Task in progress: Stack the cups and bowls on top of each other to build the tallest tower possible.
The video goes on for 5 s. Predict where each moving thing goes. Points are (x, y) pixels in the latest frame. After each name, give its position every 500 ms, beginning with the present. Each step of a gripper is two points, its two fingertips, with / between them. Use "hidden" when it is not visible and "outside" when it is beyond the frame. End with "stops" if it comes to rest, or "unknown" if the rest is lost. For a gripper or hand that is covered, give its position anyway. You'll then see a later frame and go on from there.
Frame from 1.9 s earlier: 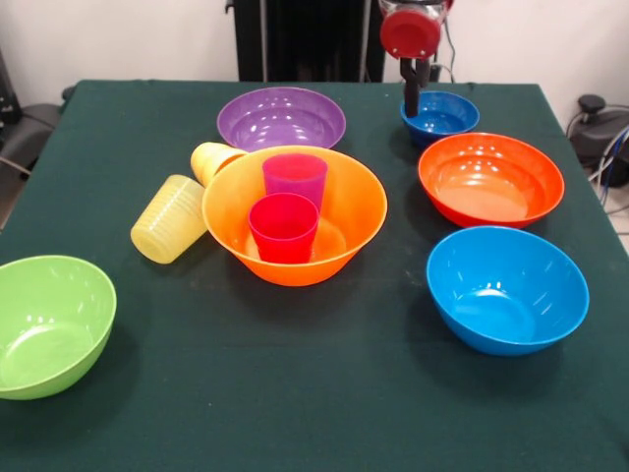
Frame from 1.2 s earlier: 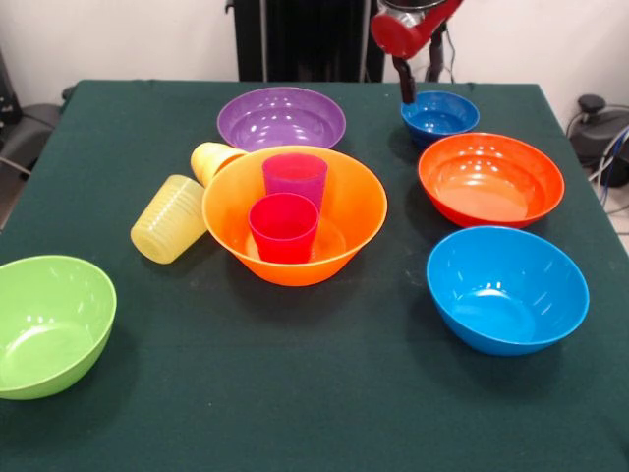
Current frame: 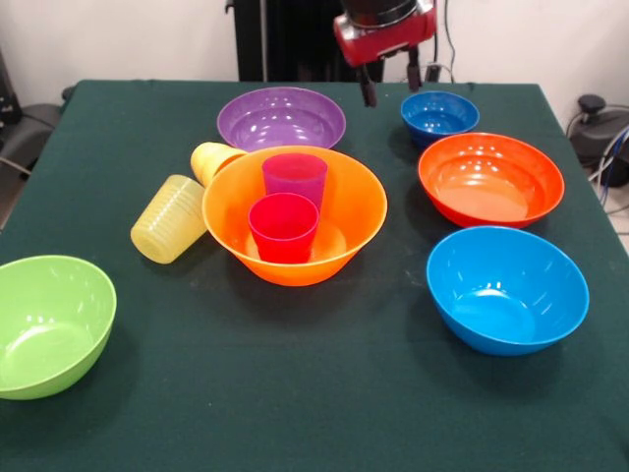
robot gripper: (371, 105)/(415, 90) (360, 134)/(402, 119) (389, 138)/(430, 120) (418, 118)/(457, 97) (429, 110)/(468, 90) (436, 107)/(477, 88) (444, 85)/(491, 66) (448, 69)/(486, 47) (448, 64)/(467, 37) (521, 62)/(512, 38) (589, 50)/(541, 43)

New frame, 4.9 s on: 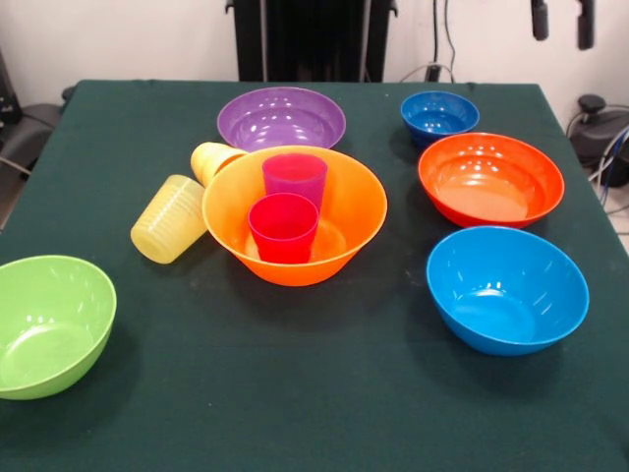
robot gripper: (586, 48)/(541, 39) (599, 57)/(544, 59) (582, 73)/(528, 74) (543, 84)/(491, 85) (513, 90)/(460, 95) (500, 98)/(447, 102) (477, 121)/(426, 122) (471, 133)/(420, 132) (448, 142)/(400, 137) (413, 151)/(371, 139) (412, 150)/(372, 142)

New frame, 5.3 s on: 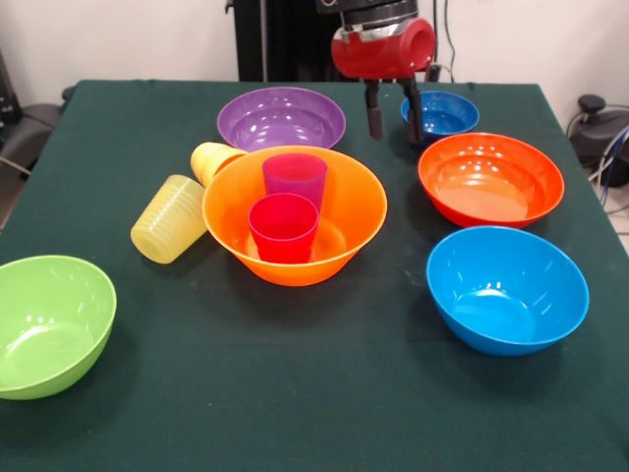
robot gripper: (417, 143)/(376, 139) (442, 126)/(401, 127) (487, 128)/(442, 131) (508, 137)/(464, 139) (484, 150)/(442, 145) (454, 155)/(413, 146) (461, 159)/(420, 152) (460, 167)/(420, 163) (441, 176)/(405, 173) (466, 168)/(428, 167) (489, 162)/(450, 163)

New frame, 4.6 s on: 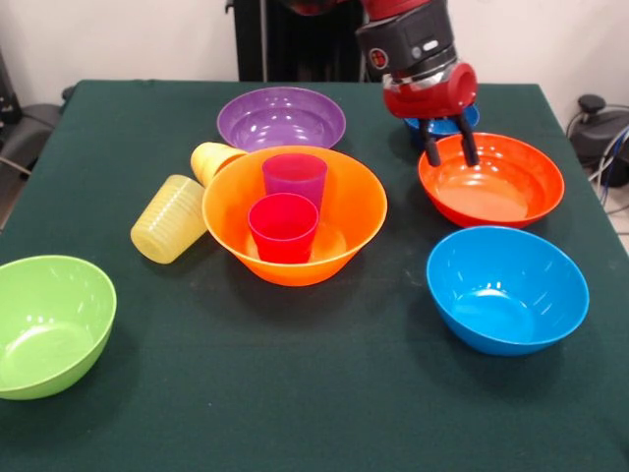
robot gripper: (473, 165)/(434, 165) (493, 161)/(454, 162) (491, 156)/(452, 158) (468, 144)/(431, 144) (469, 138)/(431, 138) (480, 136)/(440, 136) (475, 137)/(436, 136) (451, 142)/(413, 140) (452, 147)/(415, 144) (455, 154)/(418, 151) (444, 159)/(408, 157)

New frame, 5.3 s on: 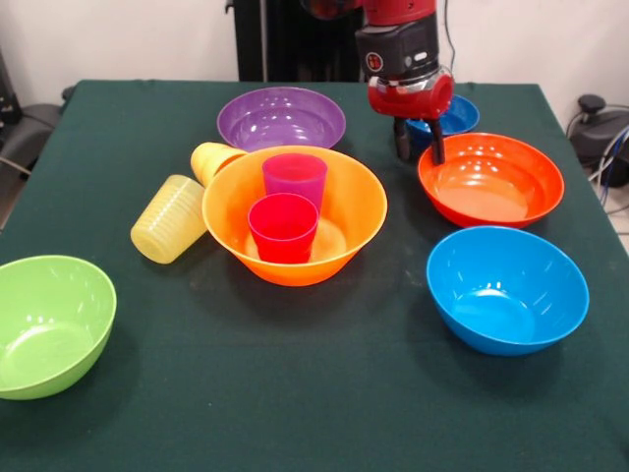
red-orange shallow bowl: (490, 181) (490, 181) (490, 181) (490, 181) (490, 181) (488, 178) (491, 180) (492, 186) (459, 194) (434, 189) (429, 184)
large light blue bowl: (507, 290) (507, 290) (507, 290) (507, 290) (507, 290) (507, 290) (507, 290) (507, 290) (503, 298) (502, 303) (502, 304)
large light orange bowl: (295, 214) (295, 214) (295, 214) (295, 214) (295, 214) (295, 214) (295, 214) (295, 214) (291, 214) (275, 212) (273, 212)
red cup: (284, 231) (284, 231) (284, 231) (284, 231) (284, 231) (284, 231) (284, 231) (284, 231) (281, 231) (257, 230) (255, 229)
magenta cup: (295, 191) (295, 191) (295, 191) (295, 191) (295, 191) (295, 191) (295, 191) (295, 191) (293, 191) (264, 190) (258, 189)
robot gripper: (439, 163)/(404, 160) (450, 167)/(415, 164) (447, 171)/(413, 167) (445, 172)/(413, 168) (444, 172)/(414, 167) (443, 177)/(428, 171) (445, 180)/(437, 174) (446, 180)/(438, 174) (417, 176)/(413, 170) (397, 162)/(395, 156) (404, 152)/(401, 147)

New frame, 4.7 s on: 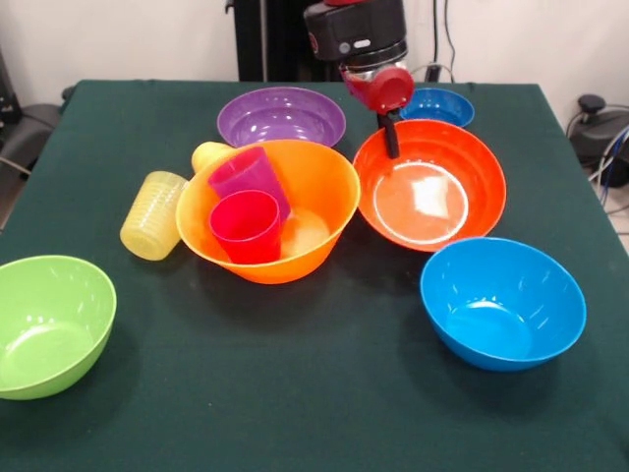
red-orange shallow bowl: (429, 186) (429, 184) (445, 178) (478, 164) (503, 134) (477, 110) (443, 104) (410, 103) (393, 109) (367, 108) (359, 102)
magenta cup: (252, 190) (261, 189) (267, 189) stops
robot gripper: (394, 157)/(392, 151) (408, 150)/(405, 146) (423, 147)/(419, 142) (456, 134)/(452, 130) (479, 104)/(476, 99) (467, 79)/(465, 74) (452, 72)/(451, 67) (432, 72)/(431, 67) (416, 77)/(415, 73) (392, 76)/(392, 71) (382, 69)/(383, 64)

